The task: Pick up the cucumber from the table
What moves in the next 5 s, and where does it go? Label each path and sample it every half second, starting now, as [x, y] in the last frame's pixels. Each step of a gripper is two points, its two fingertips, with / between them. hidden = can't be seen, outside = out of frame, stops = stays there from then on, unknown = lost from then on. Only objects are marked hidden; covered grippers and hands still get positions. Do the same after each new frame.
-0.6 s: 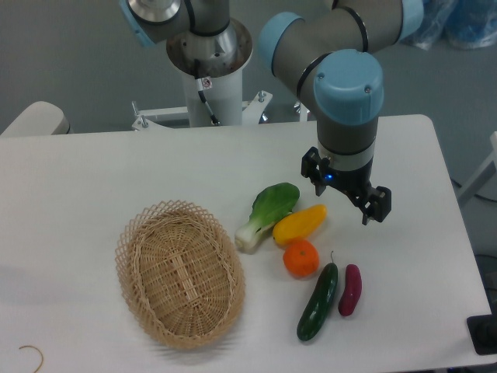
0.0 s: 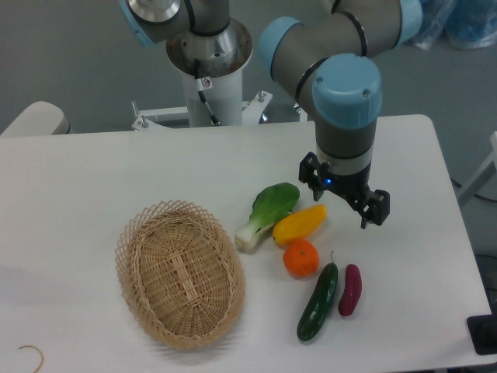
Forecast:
dark green cucumber: [318, 302] [318, 302] [318, 302] [318, 302] [318, 302] [318, 302] [318, 302] [319, 302] [322, 301] [325, 300] [316, 276]
gripper: [364, 224]/[321, 198] [348, 248]/[302, 229] [333, 297]/[289, 281] [341, 324]/[299, 307] [340, 325]/[299, 307] [340, 316]/[302, 297] [337, 315]/[299, 297] [333, 313]/[307, 300] [331, 313]/[312, 304] [331, 313]/[314, 304] [324, 287]/[306, 277]

